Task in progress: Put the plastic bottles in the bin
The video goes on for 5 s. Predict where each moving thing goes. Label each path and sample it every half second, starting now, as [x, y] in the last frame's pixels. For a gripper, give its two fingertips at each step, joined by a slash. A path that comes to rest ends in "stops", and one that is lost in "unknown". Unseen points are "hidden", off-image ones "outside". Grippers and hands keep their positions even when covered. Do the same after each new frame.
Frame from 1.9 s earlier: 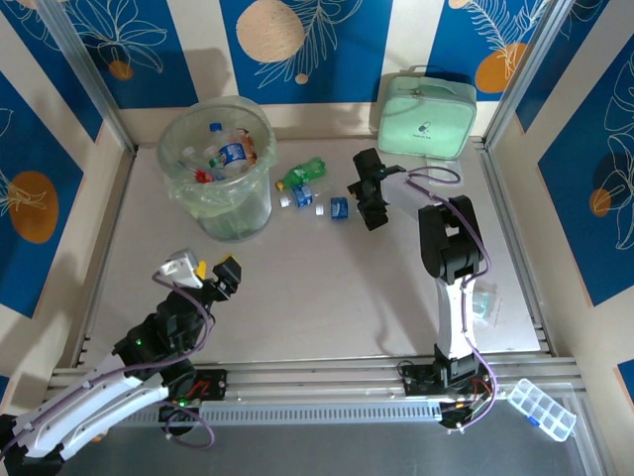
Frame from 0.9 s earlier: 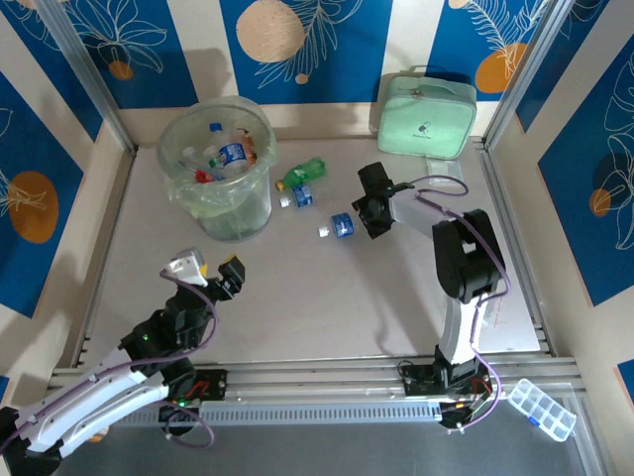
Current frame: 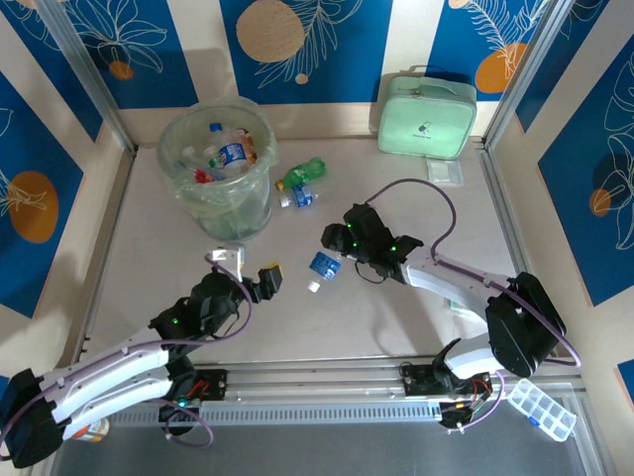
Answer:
clear bottle with blue label: [328, 261] [312, 265] [304, 267] [298, 268] [292, 269] [274, 228] [253, 198] [230, 177] [208, 155] stops
robot's left gripper: [244, 260]/[276, 264] [278, 264]/[304, 277] [297, 270]/[315, 281] [298, 270]/[312, 279] [293, 266]/[307, 275] [273, 247]/[291, 253] [230, 155]/[252, 148] [191, 139]/[211, 128] [201, 164]/[220, 154] [192, 164]/[223, 148] [202, 183]/[235, 174]
robot's right gripper: [330, 235]/[350, 241] [309, 240]/[326, 240] [293, 248]/[309, 245] [288, 249]/[311, 243] [300, 247]/[329, 240] [310, 242]/[341, 235] [311, 246]/[343, 239] [305, 246]/[338, 238] stops

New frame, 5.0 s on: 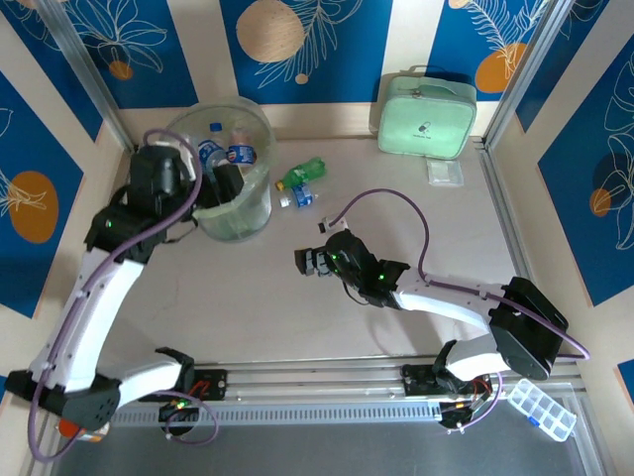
clear bottle with blue label: [306, 194] [306, 194] [306, 194] [306, 194] [305, 194] [305, 195] [317, 206] [327, 230] [336, 257] [322, 260] [308, 264]
robot's left gripper: [202, 182]/[235, 173] [227, 248]/[256, 243] [228, 260]/[254, 253] [215, 255]/[239, 248] [217, 255]/[240, 248] [217, 255]/[240, 248] [211, 253]/[234, 246] [205, 257]/[229, 248] [233, 257]/[261, 253] [291, 267]/[312, 270] [300, 264]/[318, 270]
robot's right gripper: [303, 250]/[334, 241] [307, 243]/[338, 236] [330, 198]/[357, 209] [317, 186]/[337, 206] [315, 182]/[330, 204] [318, 183]/[328, 201] [329, 192]/[337, 206] [341, 227]/[351, 238] [343, 240]/[355, 247] [325, 243]/[337, 247] [311, 246]/[323, 249]

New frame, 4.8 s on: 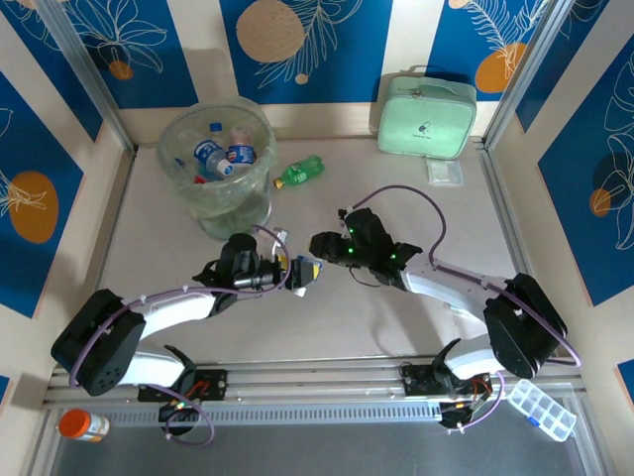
clear bottle with blue label: [311, 263] [304, 265] [304, 264] [303, 264] [302, 262] [285, 245] [244, 209] [203, 173] [180, 153] [184, 158] [188, 159]
robot's left gripper: [298, 263]/[317, 269] [306, 268]/[319, 273] [307, 268]/[318, 272] [307, 267]/[318, 272] [304, 263]/[316, 269] [301, 261]/[313, 267] [271, 206]/[289, 211] [198, 144]/[220, 133] [175, 167]/[195, 154] [168, 172]/[196, 151] [169, 150]/[190, 137]
robot's right gripper: [313, 244]/[325, 248] [308, 247]/[320, 249] [306, 247]/[322, 249] [303, 247]/[325, 249] [303, 245]/[332, 245] [309, 248]/[340, 244] [318, 239]/[351, 236] [318, 244]/[351, 240] [312, 248]/[345, 242] stops

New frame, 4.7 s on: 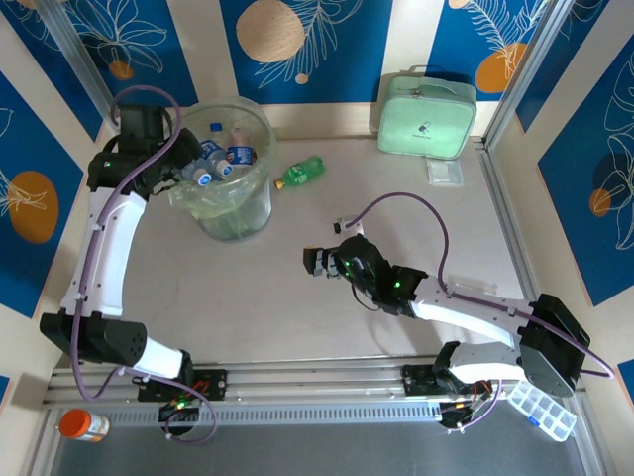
clear bottle with blue label: [208, 151] [214, 149] [225, 143] stops
green bottle with yellow cap: [300, 172] [300, 172] [300, 172] [300, 172] [300, 172] [300, 172] [300, 172] [301, 172] [304, 175] [313, 186] [330, 211]
robot's left gripper: [161, 165]/[189, 147] [176, 157]/[195, 146] [174, 158]/[196, 146] [214, 213]/[239, 207] [234, 259]/[258, 258] [211, 260]/[234, 254] [207, 259]/[230, 253] stops
robot's right gripper: [311, 249]/[345, 243] [311, 249]/[344, 243] [312, 249]/[345, 242] [312, 244]/[346, 238] [337, 206]/[365, 219] [323, 180]/[346, 201] [308, 162]/[327, 185] [301, 159]/[315, 181] [306, 164]/[313, 177] [317, 175]/[324, 188] [335, 194]/[344, 206]

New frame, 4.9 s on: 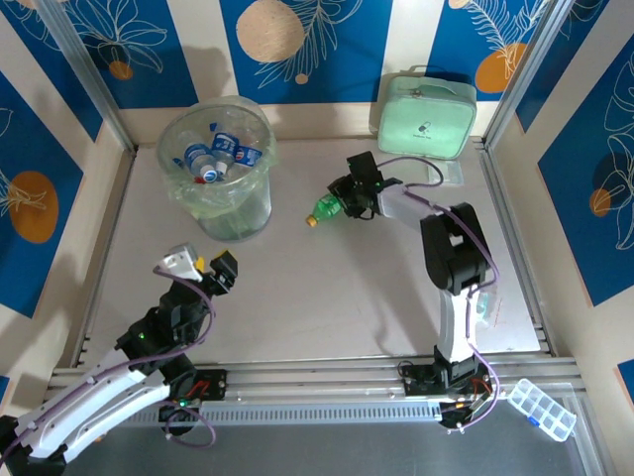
green bottle with yellow cap: [331, 204] [328, 240] [311, 259] [301, 264] [296, 265] [293, 265] [292, 264] [287, 261] [271, 239] [235, 196] [193, 147]
robot's left gripper: [203, 258]/[226, 250] [214, 256]/[241, 253] [252, 259]/[281, 267] [279, 264]/[302, 276] [287, 263]/[305, 273] [292, 265]/[304, 272] [292, 265]/[303, 271] [287, 261]/[300, 267] [267, 247]/[283, 250] [230, 147]/[251, 144] [183, 131]/[204, 122]
robot's right gripper: [334, 193]/[343, 204] [330, 224]/[343, 231] [305, 247]/[319, 247] [293, 252]/[307, 250] [287, 254]/[299, 251] [285, 254]/[298, 251] [281, 253]/[305, 249] [285, 252]/[314, 246] [309, 243]/[340, 236] [313, 245]/[346, 239] [306, 247]/[339, 240]

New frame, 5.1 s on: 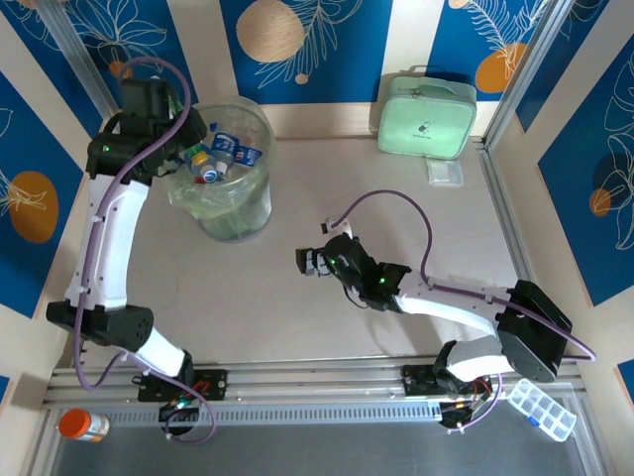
green bottle with yellow cap: [185, 138] [206, 142] [205, 142] [203, 142] [205, 132] [205, 123] stops
robot's left gripper: [173, 133]/[194, 123] [196, 141]/[215, 131] [196, 142]/[218, 130] [198, 144]/[220, 132] [185, 147]/[219, 131] [192, 122]/[220, 113] [195, 124]/[217, 117] [186, 125]/[221, 113] [178, 167]/[217, 166] [178, 236]/[216, 236] [182, 247]/[218, 249]
robot's right gripper: [305, 249]/[338, 241] [301, 250]/[334, 241] [300, 251]/[333, 241] [300, 251]/[333, 241] [299, 251]/[333, 241] [299, 252]/[332, 242] [298, 252]/[331, 242] [298, 251]/[332, 240] [313, 242]/[348, 227] [377, 218]/[417, 201] [397, 232]/[431, 227]

